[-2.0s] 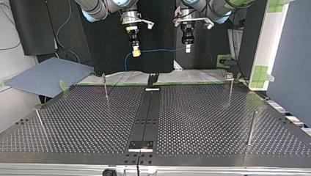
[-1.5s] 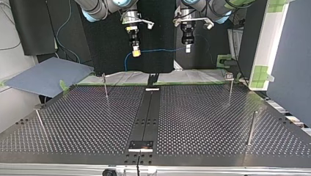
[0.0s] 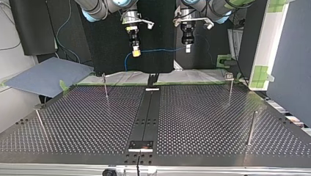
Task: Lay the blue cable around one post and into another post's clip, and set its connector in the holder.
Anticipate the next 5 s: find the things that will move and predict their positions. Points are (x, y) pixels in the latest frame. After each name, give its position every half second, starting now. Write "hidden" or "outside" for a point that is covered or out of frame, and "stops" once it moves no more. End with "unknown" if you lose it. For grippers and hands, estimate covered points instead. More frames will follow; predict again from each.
blue cable: (162, 50) (162, 50) (162, 50) (162, 50) (162, 49) (163, 48) (163, 47) (162, 45) (161, 47) (161, 53) (161, 61)
robot's left gripper: (187, 51) (187, 51) (187, 51) (187, 51) (187, 51) (187, 51) (187, 51) (185, 44) (184, 44) (189, 51) (195, 57)
robot's right gripper: (137, 53) (137, 53) (137, 53) (137, 53) (137, 53) (137, 50) (137, 49) (137, 49) (137, 49) (135, 54) (129, 66)

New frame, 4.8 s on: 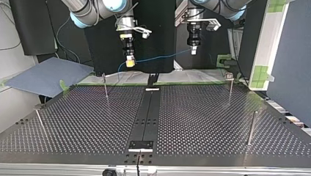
blue cable: (161, 57) (161, 66) (165, 67) (176, 71) (190, 80) (202, 84) (207, 90) (215, 97) (215, 101) (216, 106) (216, 110)
robot's left gripper: (193, 53) (196, 63) (205, 71) (226, 81) (252, 94) (274, 101) (278, 119) (294, 127) (298, 131) (289, 137) (287, 136)
robot's right gripper: (131, 63) (127, 70) (126, 70) (134, 72) (141, 78) (149, 81) (156, 85) (162, 91) (161, 96) (165, 102) (167, 106)

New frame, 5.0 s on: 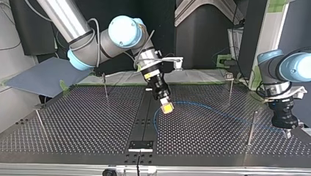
blue cable: (216, 110) (207, 110) (199, 110) (190, 110) (187, 106) (183, 103) (178, 103) (174, 102) (178, 93) (175, 88) (176, 96)
robot's left gripper: (287, 136) (267, 132) (259, 127) (253, 124) (250, 123) (253, 120) (250, 120) stops
robot's right gripper: (167, 106) (165, 107) (152, 106) (143, 102) (139, 95) (128, 89) (107, 84) (93, 79) (84, 65) (79, 52) (77, 59)

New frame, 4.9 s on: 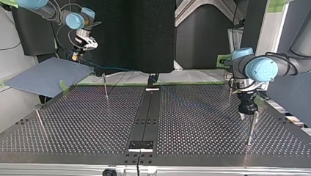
blue cable: (175, 96) (176, 97) (176, 95) (176, 95) (179, 91) (180, 92) (180, 92) stops
robot's left gripper: (249, 120) (248, 120) (247, 120) (247, 120) (247, 120) (246, 120) (245, 120) (243, 120) stops
robot's right gripper: (78, 58) (77, 62) (77, 56) (78, 47) (86, 41) (86, 43) (83, 51) (82, 57) (79, 66) (74, 71) (77, 68)

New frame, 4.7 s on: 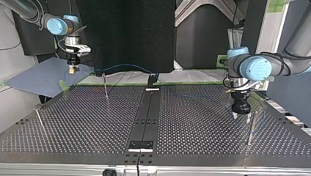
robot's left gripper: (241, 120) (240, 119) (230, 114) (238, 101) (243, 89) (258, 97) (280, 100) (276, 104) (271, 95) (267, 91) (272, 90)

